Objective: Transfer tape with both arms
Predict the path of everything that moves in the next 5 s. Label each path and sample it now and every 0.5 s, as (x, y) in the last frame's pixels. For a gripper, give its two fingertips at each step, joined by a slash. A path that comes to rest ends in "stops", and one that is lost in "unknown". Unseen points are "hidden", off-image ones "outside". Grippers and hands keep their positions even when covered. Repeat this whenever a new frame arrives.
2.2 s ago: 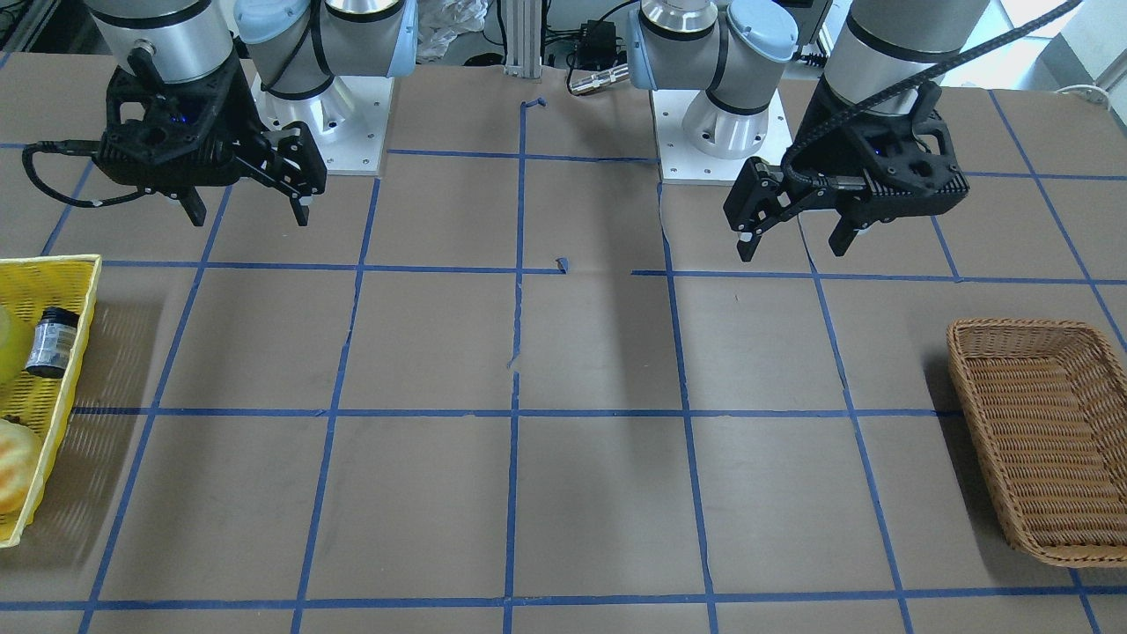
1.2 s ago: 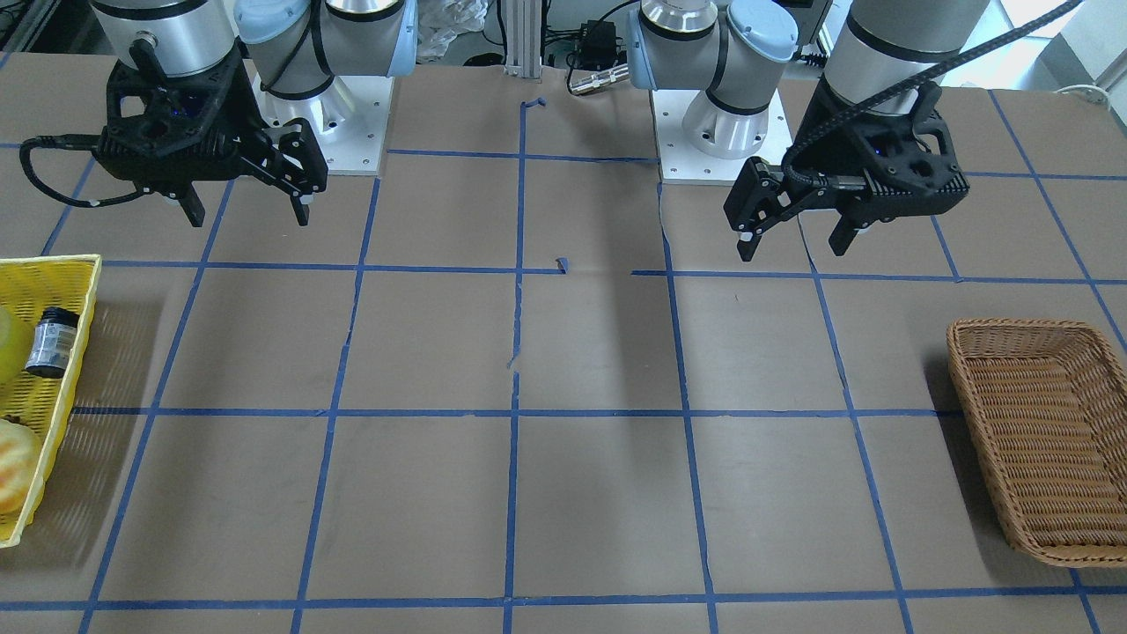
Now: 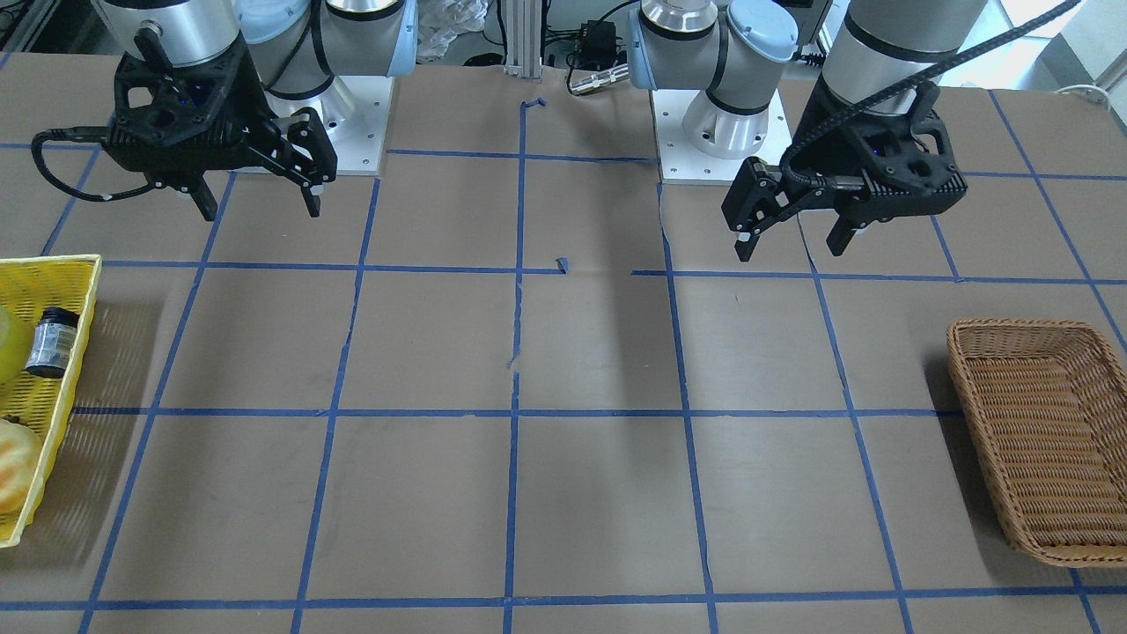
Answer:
robot's right gripper: (313, 212)/(219, 215) (312, 211)/(219, 215) (313, 213)/(219, 216) (309, 221)/(216, 223) (224, 252)/(132, 250) (66, 263)/outside outside (12, 308)/outside (34, 308)/outside stops

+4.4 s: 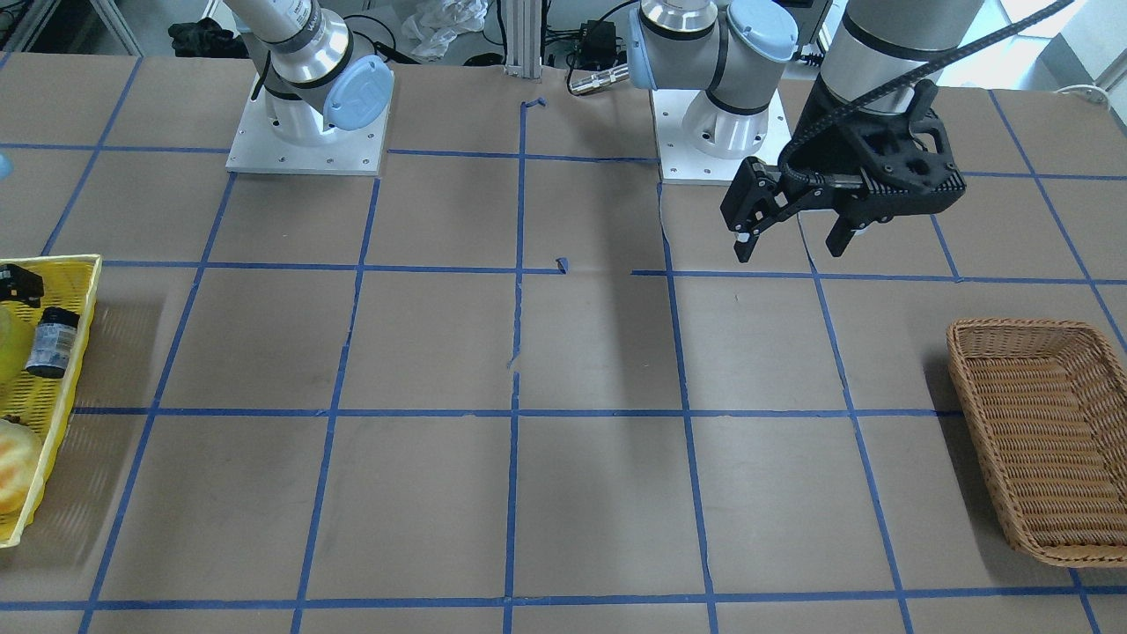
yellow tape roll: (2, 343) (2, 343) (2, 343) (2, 343) hidden hidden hidden hidden (131, 383) (334, 426) (435, 441)
robot's right gripper: (35, 302)/outside (33, 303)/outside (39, 305)/outside (37, 308)/outside (41, 321)/outside (23, 329)/outside (4, 307)/outside outside (177, 366)/(158, 365) (399, 420)/(383, 415) (508, 460)/(494, 453)

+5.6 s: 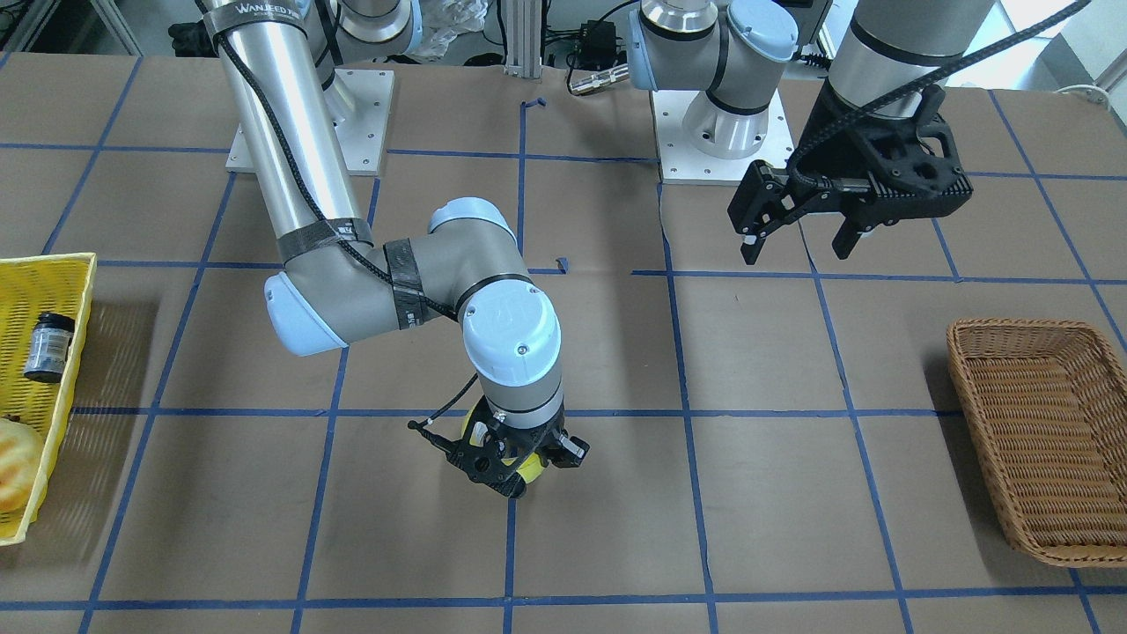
yellow tape roll: (509, 444) (509, 444) (509, 444) (509, 444) (509, 444) (509, 444) (518, 444) (562, 448) (713, 439) (947, 422) (1059, 428)
robot's left gripper: (833, 253)/(750, 258) (832, 253)/(749, 258) (813, 267)/(731, 272) (696, 313)/(616, 313) (610, 392)/(539, 392) (591, 439)/(526, 439) (564, 444)/(523, 444) (565, 444)/(549, 445) (745, 453)/(728, 453) (995, 437)/(979, 435) outside/(1116, 427)
robot's right gripper: (544, 456)/(531, 448) (556, 457)/(507, 430) (427, 434)/(352, 410) (278, 321)/(185, 311) (297, 267)/(203, 261) (310, 254)/(216, 250) (307, 248)/(211, 253) (301, 247)/(205, 253) (304, 240)/(211, 242) stops

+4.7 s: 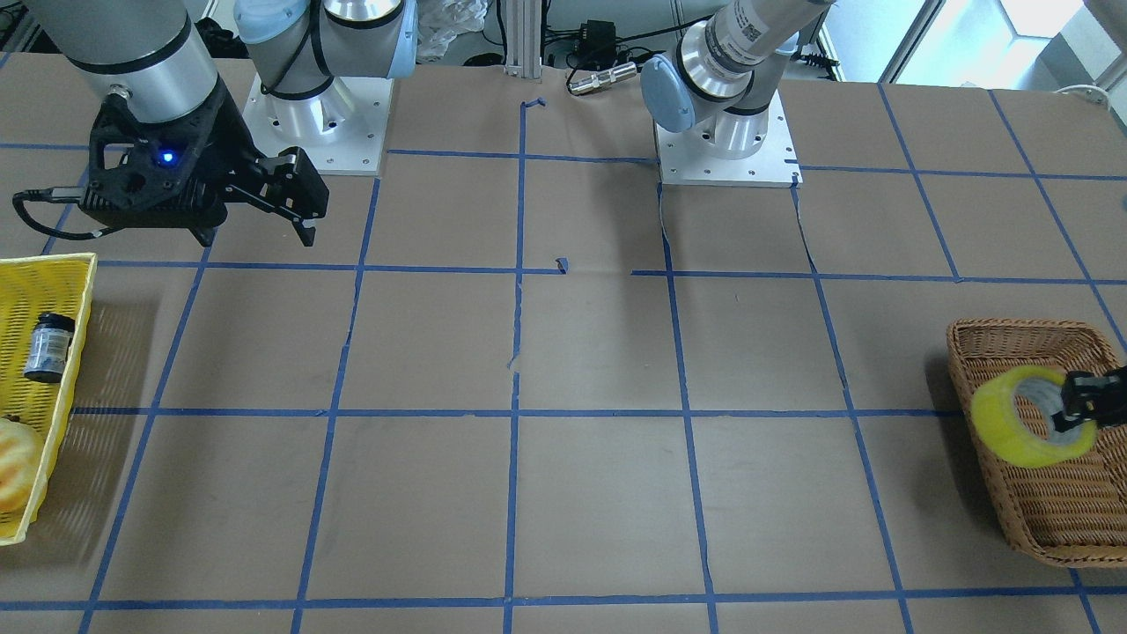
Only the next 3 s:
yellow tape roll: (1032, 416) (1075, 435) (1072, 442) (1064, 448) (1056, 454) stops
robot's left gripper: (1071, 427)/(1054, 424) outside/(1111, 442) (1113, 463)/(1084, 456) (1117, 391)/(1042, 373) (940, 289)/(856, 286) (809, 245)/(724, 248) (833, 240)/(745, 240)

